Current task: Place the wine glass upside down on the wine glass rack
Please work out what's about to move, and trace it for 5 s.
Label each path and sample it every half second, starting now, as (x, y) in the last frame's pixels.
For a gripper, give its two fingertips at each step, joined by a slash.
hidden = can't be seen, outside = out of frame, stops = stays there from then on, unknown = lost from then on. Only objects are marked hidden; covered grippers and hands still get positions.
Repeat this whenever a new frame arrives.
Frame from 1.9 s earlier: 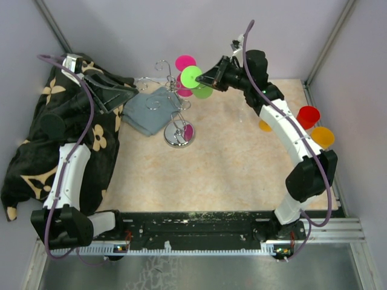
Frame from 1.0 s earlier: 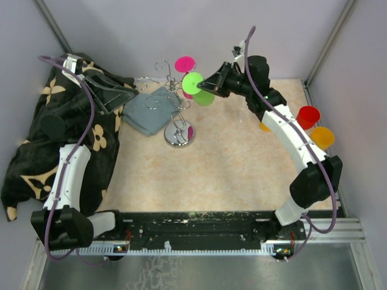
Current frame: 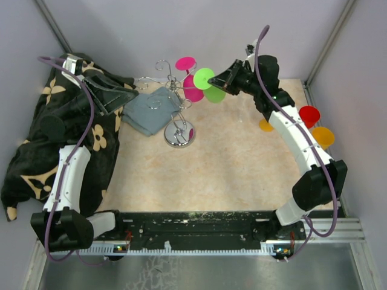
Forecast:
green wine glass: (210, 86) (204, 96) (204, 97) (203, 98) stops
clear wine glass: (244, 104) (244, 104) (244, 104) (244, 104) (244, 104) (244, 104) (244, 104) (244, 104) (246, 103) (246, 102) (235, 80)
robot's right gripper: (210, 81)/(210, 81) (211, 82)/(213, 83) (217, 84)/(221, 87) (240, 84)/(245, 86) (248, 80)/(254, 82) (248, 90)/(254, 92) (250, 90)/(256, 91) (249, 96)/(255, 97) (252, 97)/(253, 98) (253, 97)/(254, 97) (259, 74)/(260, 74)

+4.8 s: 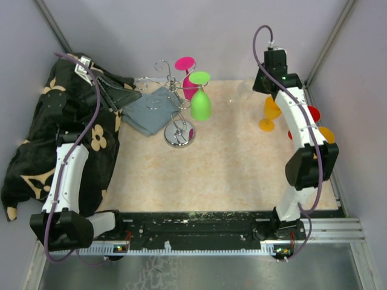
clear wine glass: (241, 91) (228, 68) (217, 49) (210, 50) (201, 62) (197, 67) (195, 68) (195, 69) (192, 71) (182, 66) (172, 61)
robot's left gripper: (140, 92)/(140, 93) (139, 90)/(139, 90) (141, 84)/(139, 85) (151, 77)/(146, 78) (158, 72)/(149, 74) (161, 69)/(152, 71) (159, 66)/(153, 67) (156, 67)/(156, 67) (156, 68)/(156, 68) (147, 65)/(147, 65) (139, 61)/(139, 61)
robot's right gripper: (257, 87)/(257, 87) (255, 64)/(256, 64) (235, 48)/(236, 48) (225, 49)/(225, 49) (215, 59)/(214, 59) (210, 62)/(209, 62) (208, 65)/(208, 65) (207, 65)/(207, 65) (208, 65)/(205, 65) (211, 67)/(208, 68) (218, 69)/(215, 70)

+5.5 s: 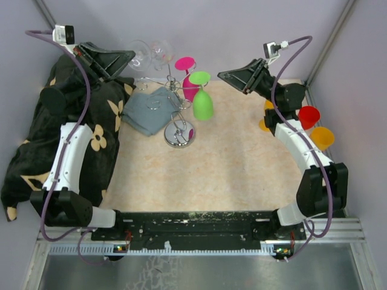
clear wine glass: (151, 54) (136, 53) (143, 60) (150, 68) (157, 74) (162, 74) (164, 73) (163, 72) (161, 74) (160, 79) (160, 83)
robot's left gripper: (132, 51)/(132, 51) (123, 47)/(123, 47) (126, 54)/(126, 54) (134, 60)/(134, 60) (149, 63)/(149, 63) (157, 62)/(157, 62) (158, 60)/(158, 60) (157, 57)/(157, 57) (154, 58)/(154, 58) (153, 63)/(153, 63) (152, 67)/(152, 66)
robot's right gripper: (220, 73)/(219, 73) (219, 77)/(218, 77) (219, 78)/(218, 78) (219, 78)/(218, 78) (219, 79)/(218, 79) (218, 81)/(218, 81) (218, 81)/(218, 81) (218, 81)/(218, 81) (218, 81)/(218, 82) (218, 83)/(217, 83) (218, 84)/(218, 85)

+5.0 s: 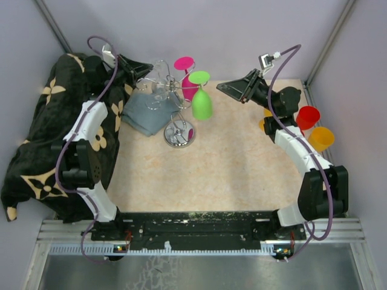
orange wine glass: (271, 112) (271, 112) (271, 112) (271, 112) (271, 112) (271, 112) (271, 113) (264, 92) (254, 64) (220, 45) (201, 50)
robot's left gripper: (152, 67)/(152, 66) (143, 66)/(143, 62) (130, 68)/(131, 64) (121, 67)/(123, 63) (122, 78)/(125, 75) (123, 78)/(125, 75) (124, 80)/(126, 77) (123, 80)/(125, 77) (125, 80)/(126, 77) (130, 81)/(128, 78) (140, 73)/(136, 71)
robot's right gripper: (218, 85)/(218, 85) (219, 87)/(219, 87) (237, 69)/(243, 71) (258, 88)/(265, 90) (263, 98)/(270, 100) (263, 102)/(270, 103) (265, 105)/(266, 105) (265, 102)/(266, 102) (258, 59)/(258, 59) (234, 42)/(234, 42) (223, 48)/(223, 48)

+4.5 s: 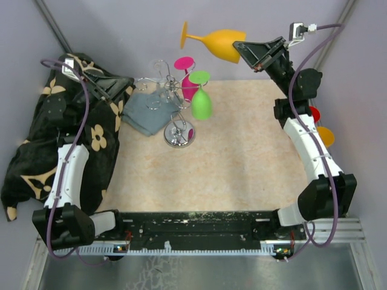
orange wine glass: (218, 43) (200, 50) (185, 60) (177, 65) (171, 66) (147, 55) (132, 48) (115, 49) (119, 75) (127, 94) (141, 100)
robot's left gripper: (130, 80)/(128, 78) (142, 73)/(137, 71) (144, 69)/(137, 68) (140, 67)/(140, 67) (137, 63)/(137, 63) (119, 56)/(119, 56) (106, 48)/(106, 48) (94, 43)/(94, 43) (106, 67)/(106, 67) (117, 83)/(117, 83) (133, 88)/(133, 88)
robot's right gripper: (234, 42)/(234, 42) (222, 49)/(222, 49) (207, 59)/(206, 59) (198, 63)/(197, 63) (200, 64)/(193, 64) (217, 69)/(212, 69) (220, 74)/(215, 73) (218, 78)/(214, 77) stops

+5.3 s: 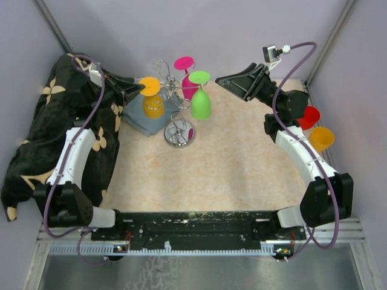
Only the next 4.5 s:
orange wine glass: (152, 99) (152, 95) (147, 92) (142, 93) (143, 97) (145, 100) stops
robot's left gripper: (144, 86)/(144, 86) (144, 81)/(144, 81) (137, 79)/(137, 79) (132, 78)/(132, 78) (135, 87)/(135, 87) (136, 91)/(136, 89) (135, 96)/(137, 89) (127, 100)/(130, 95) (122, 90)/(125, 85) (122, 86)/(125, 82)
robot's right gripper: (219, 80)/(217, 79) (218, 80)/(216, 79) (218, 82)/(216, 81) (217, 82)/(216, 81) (216, 83)/(214, 82) (216, 83)/(215, 82) (216, 84)/(215, 83) (224, 73)/(228, 74) (253, 76)/(262, 79) (288, 93)/(298, 97)

